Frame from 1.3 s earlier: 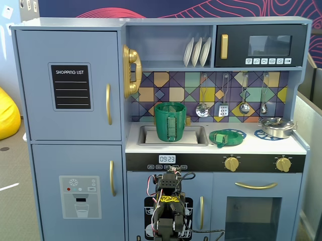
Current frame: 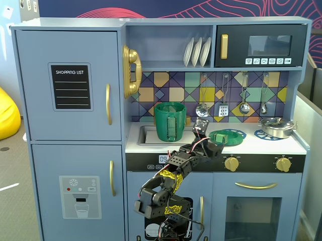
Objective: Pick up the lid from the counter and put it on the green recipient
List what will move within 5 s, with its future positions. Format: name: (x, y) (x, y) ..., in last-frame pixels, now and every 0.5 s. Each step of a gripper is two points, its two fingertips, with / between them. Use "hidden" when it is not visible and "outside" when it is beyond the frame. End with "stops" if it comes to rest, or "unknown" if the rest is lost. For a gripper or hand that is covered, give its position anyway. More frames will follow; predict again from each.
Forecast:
green plastic lid: (226, 138) (226, 138) (226, 138) (219, 133) (195, 114) (171, 94) (169, 98) (169, 105) stops
black robot gripper: (220, 152)/(221, 145) (223, 146)/(223, 140) (224, 142)/(224, 135) (218, 137)/(218, 132) (195, 117)/(195, 113) (172, 98)/(172, 93) (171, 102)/(171, 98) (171, 108)/(171, 103) (171, 108)/(171, 98) (173, 128)/(173, 118) (172, 171)/(172, 166)

